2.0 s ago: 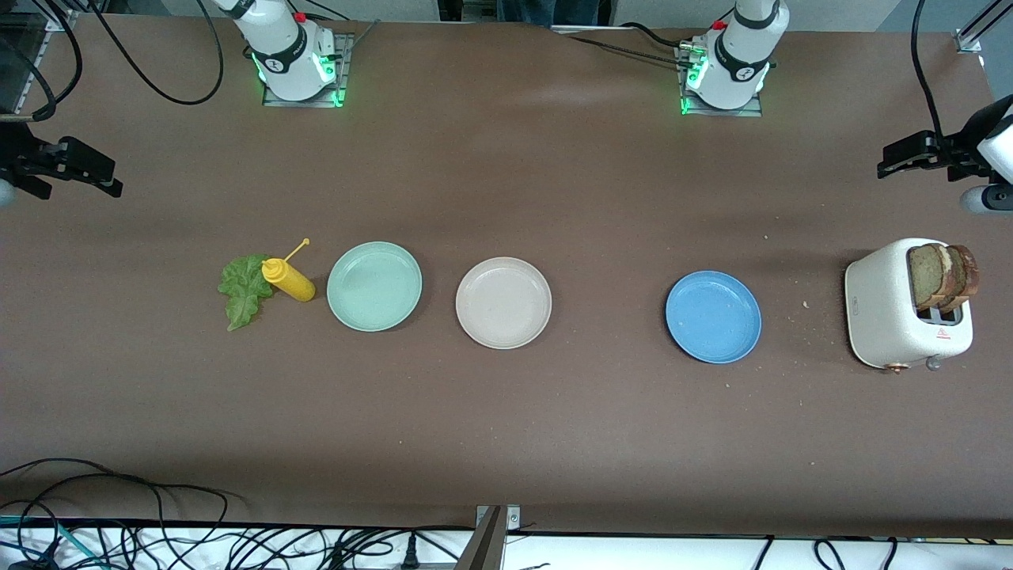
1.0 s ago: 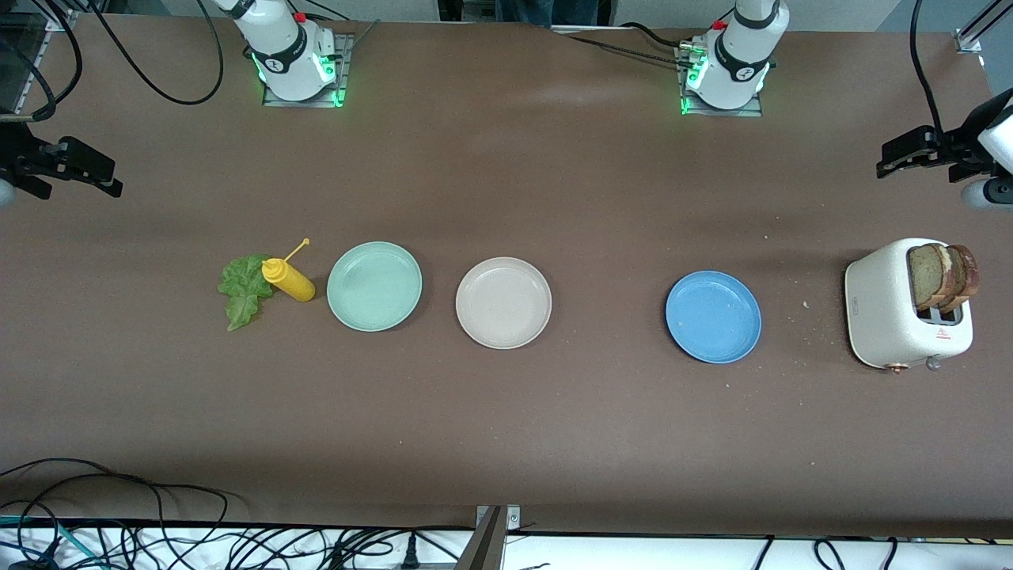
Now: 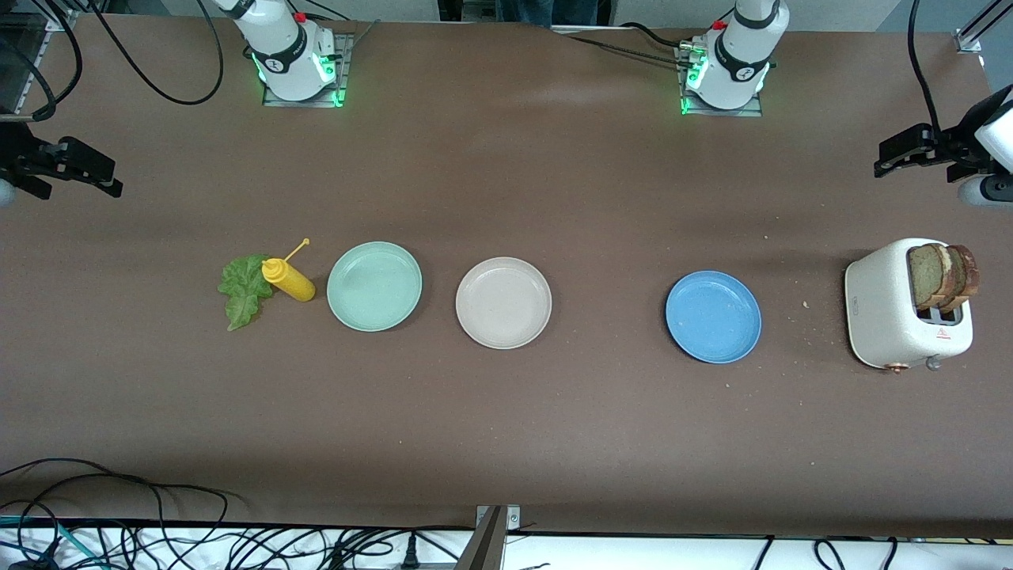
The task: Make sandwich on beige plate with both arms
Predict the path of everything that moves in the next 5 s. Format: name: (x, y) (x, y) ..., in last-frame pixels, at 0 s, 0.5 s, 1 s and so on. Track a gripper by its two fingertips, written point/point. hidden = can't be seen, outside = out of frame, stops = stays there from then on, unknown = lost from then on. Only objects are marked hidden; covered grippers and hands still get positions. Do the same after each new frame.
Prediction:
robot's left gripper: (879, 170)/(946, 174) (879, 170)/(947, 174) (882, 171)/(950, 175) (885, 173)/(952, 176) (894, 182)/(962, 183) (904, 192)/(973, 191) (913, 206)/(982, 204) (942, 242)/(1006, 244) (929, 272)/(986, 274) (911, 277)/(966, 278) (905, 276)/(956, 277)

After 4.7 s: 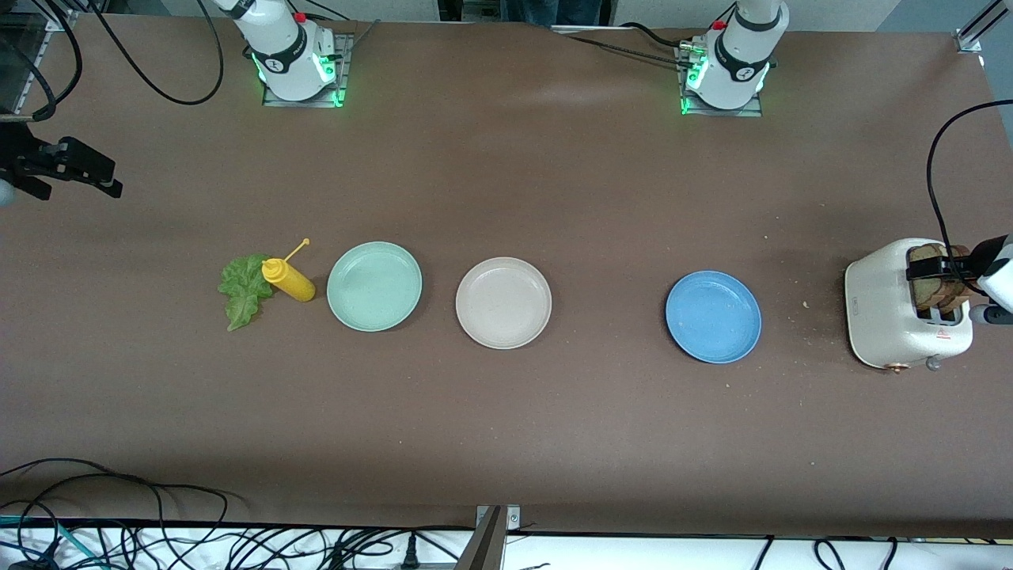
light brown bread slice: (924, 277) (924, 277) (924, 277) (926, 277) (952, 280) (884, 282) (724, 279) (607, 277) (533, 276) (505, 283) (492, 282)
robot's left gripper: (910, 275)/(964, 276) (897, 275)/(945, 276) (914, 270)/(933, 270) (925, 270)/(933, 270) (968, 266)/(974, 267) (906, 270)/(911, 271) (726, 272)/(729, 274) (610, 271)/(613, 273) (542, 267)/(545, 268) (514, 274)/(517, 275) (499, 274)/(502, 274)

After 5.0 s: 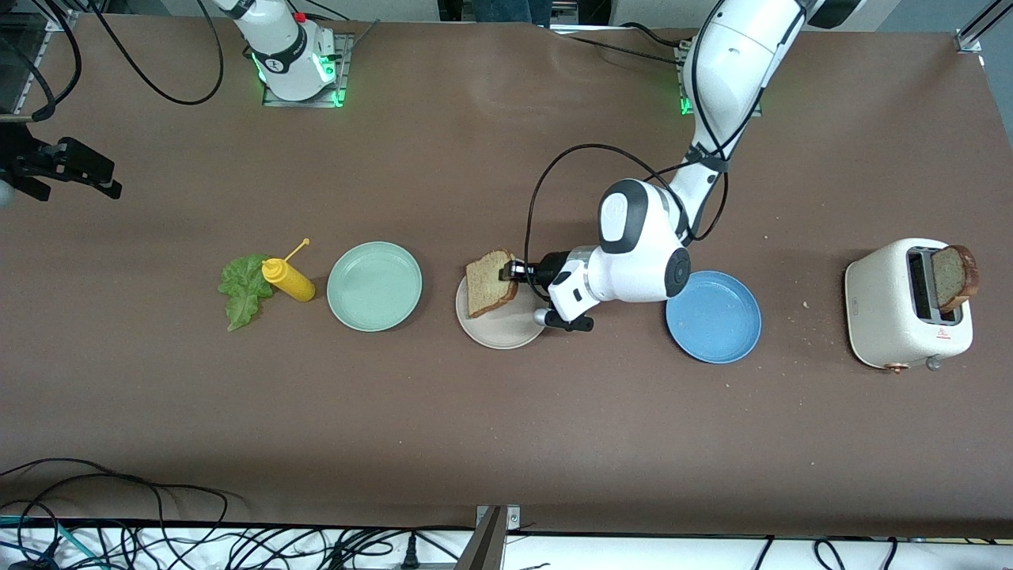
robot's left gripper: (499, 274)/(502, 275) (497, 278)/(503, 280) (501, 285)/(526, 289) (524, 297)/(558, 305) (605, 304)/(645, 315) (704, 305)/(751, 314) (763, 298)/(816, 305) (810, 265)/(870, 269) (847, 218)/(913, 222) (871, 167)/(941, 170) (866, 181)/(933, 184)
robot's right gripper: (49, 194)/(115, 193) (49, 194)/(115, 193) (49, 194)/(115, 193) (49, 194)/(115, 193) (49, 194)/(115, 193) (49, 194)/(115, 193) (49, 194)/(115, 193) (49, 194)/(115, 193) (49, 194)/(115, 193) (51, 195)/(117, 193) (96, 230)/(152, 230)

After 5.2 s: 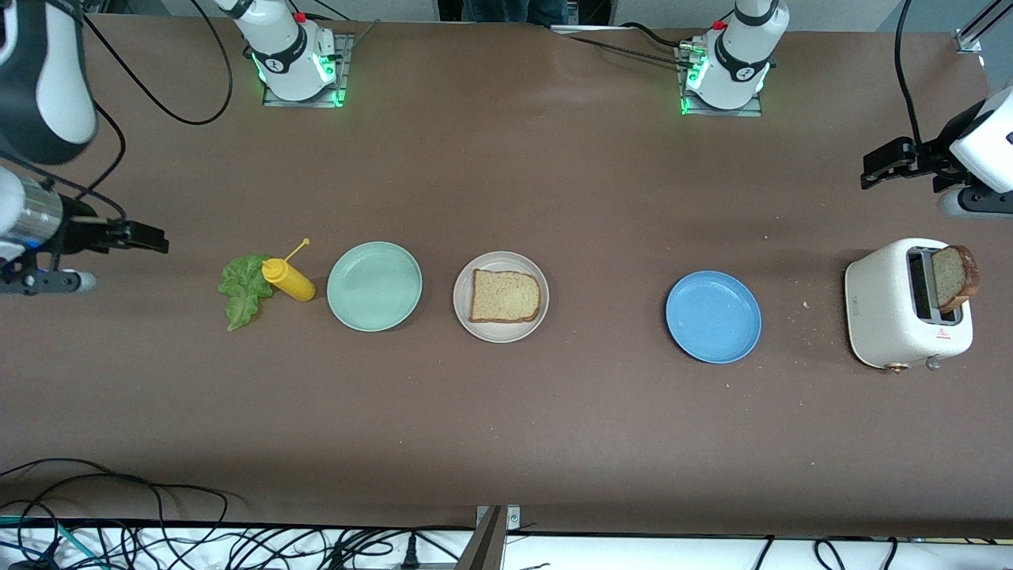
green lettuce leaf: (245, 288) (245, 288) (245, 288) (245, 288) (237, 289) (221, 289) (186, 269) (218, 242) (323, 262) (427, 282) (483, 295)
robot's right gripper: (108, 248)/(163, 248) (166, 293)/(212, 293) (198, 310)/(240, 309) (210, 308)/(242, 307) (231, 306)/(234, 306) (217, 307)/(218, 307) (175, 283)/(177, 283) (206, 253)/(207, 253) (316, 265)/(318, 265) (406, 298)/(407, 299) (470, 311)/(470, 312)

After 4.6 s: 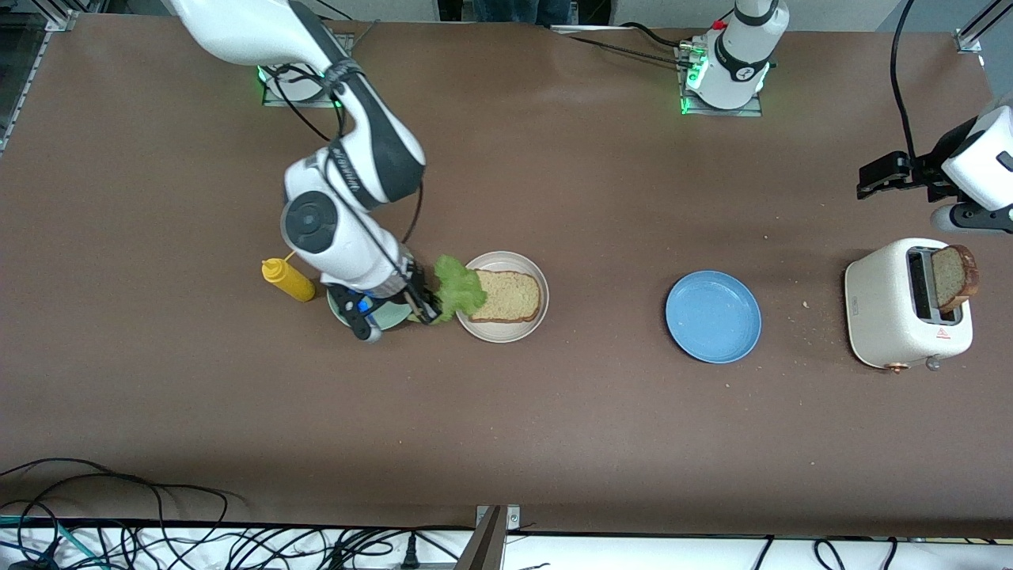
green lettuce leaf: (457, 288) (493, 297) (510, 301) stops
robot's right gripper: (433, 303)/(434, 304) (479, 313)/(479, 315) (486, 314)/(486, 315) (484, 302)/(492, 324) (443, 285)/(465, 322) (356, 287)/(392, 316) (253, 284)/(302, 300) (147, 261)/(201, 259) (147, 261)/(187, 242) (179, 271)/(207, 244) (196, 290)/(215, 250)

